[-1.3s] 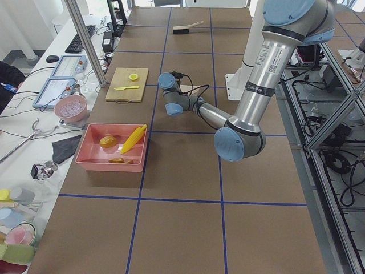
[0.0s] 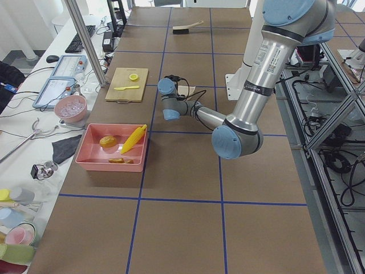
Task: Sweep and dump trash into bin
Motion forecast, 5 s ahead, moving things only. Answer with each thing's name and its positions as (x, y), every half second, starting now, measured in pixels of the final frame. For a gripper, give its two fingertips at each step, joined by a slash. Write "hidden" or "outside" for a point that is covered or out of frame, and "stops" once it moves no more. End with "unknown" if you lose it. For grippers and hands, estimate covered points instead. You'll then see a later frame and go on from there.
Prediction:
robot's left gripper: (173, 100)/(178, 100) (173, 100)/(178, 99) (174, 100)/(179, 100) (174, 100)/(179, 100) (173, 100)/(178, 100) (174, 100)/(179, 100) (175, 101)/(180, 101) (175, 101)/(181, 101) (172, 99)/(185, 99) (175, 96)/(189, 96) (162, 100)/(177, 99)

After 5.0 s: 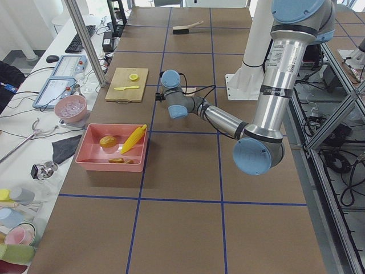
robot's left gripper: (161, 100)/(176, 100) (133, 111)/(150, 109) (139, 136)/(152, 126) (149, 174)/(158, 157) (164, 191)/(169, 171) (168, 206)/(171, 186) (173, 207)/(175, 186) (172, 206)/(173, 185) (170, 205)/(171, 184) (171, 206)/(172, 185) (174, 210)/(175, 189)

